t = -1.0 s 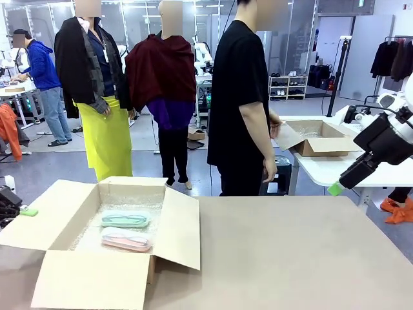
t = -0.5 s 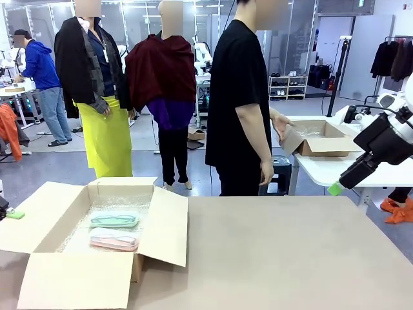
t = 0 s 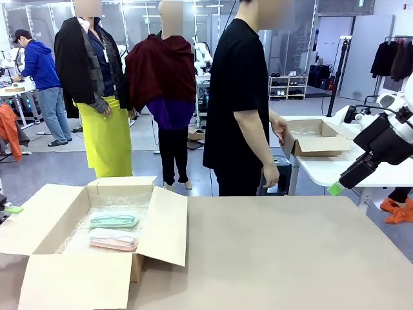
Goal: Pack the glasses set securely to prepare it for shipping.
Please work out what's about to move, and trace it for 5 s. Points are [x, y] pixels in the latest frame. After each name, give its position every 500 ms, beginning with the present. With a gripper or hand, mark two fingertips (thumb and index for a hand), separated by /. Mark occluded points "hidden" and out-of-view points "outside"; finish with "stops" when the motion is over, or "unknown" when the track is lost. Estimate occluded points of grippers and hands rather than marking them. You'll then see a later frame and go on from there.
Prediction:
smaller open cardboard box with bubble wrap: [318, 138] [311, 131] [299, 125] [278, 137] [257, 148] [208, 189] [208, 225] [209, 227] [211, 230] stops
human hand on the left: [277, 180]/[269, 187] [314, 154]/[313, 161] [310, 125]/[314, 135] [262, 130]/[262, 146] [214, 135]/[210, 158] [179, 144]/[155, 163] [177, 167]/[161, 172] [193, 156]/[185, 163] [208, 146]/[208, 153] [218, 143]/[223, 150] [209, 168]/[208, 174]
human hand on the right: [287, 126]/[283, 142] [286, 119]/[284, 130] [284, 112]/[284, 120] [273, 121]/[276, 131] [262, 130]/[267, 142] [239, 165]/[248, 171] [239, 191]/[250, 196] [246, 182]/[254, 187] [253, 174]/[257, 178] [257, 166]/[258, 170] [249, 162]/[248, 166]
robot's left gripper: [17, 206]/[20, 226] [5, 196]/[7, 216] outside outside outside outside outside/[7, 156] [31, 184]/[38, 171] [38, 185]/[44, 171] stops

